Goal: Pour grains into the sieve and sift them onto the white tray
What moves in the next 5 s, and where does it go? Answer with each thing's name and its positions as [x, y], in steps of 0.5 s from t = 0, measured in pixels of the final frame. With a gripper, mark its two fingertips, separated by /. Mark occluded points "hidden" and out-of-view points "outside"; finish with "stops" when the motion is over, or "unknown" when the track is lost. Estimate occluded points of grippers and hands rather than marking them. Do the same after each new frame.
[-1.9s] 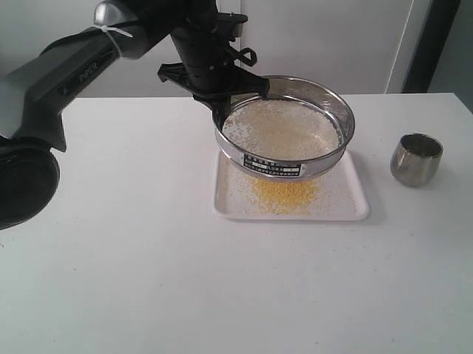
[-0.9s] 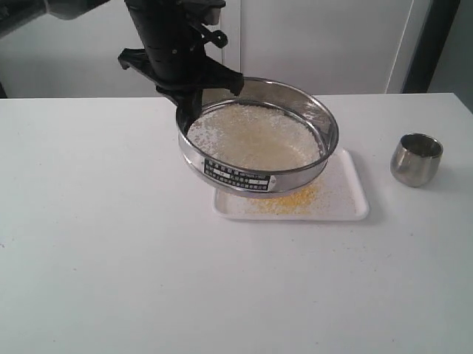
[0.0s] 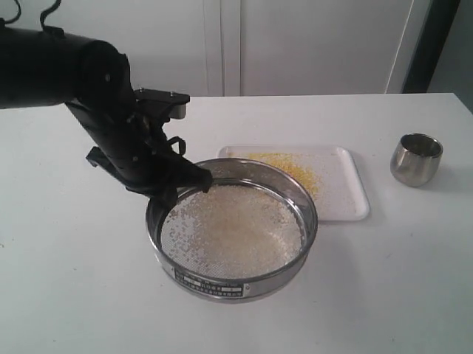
round metal sieve: [232, 229] [224, 258] [222, 269] stops
robot's left gripper: [171, 196]/[179, 197] [167, 230]/[174, 230] [168, 237]/[175, 237] [168, 237]/[175, 237] [168, 237]/[175, 237] [168, 237]/[175, 237] [165, 237]/[179, 238] [149, 237]/[194, 241] [140, 220]/[189, 224] [143, 211]/[146, 211] [139, 211]/[142, 212]

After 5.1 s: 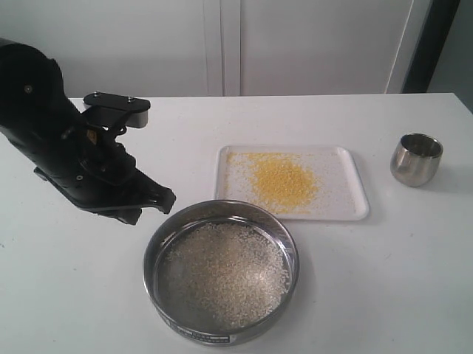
robot's left gripper: [137, 213]/[140, 213] [121, 226]/[124, 226] [49, 190]/[53, 190] outside outside outside outside outside outside outside outside

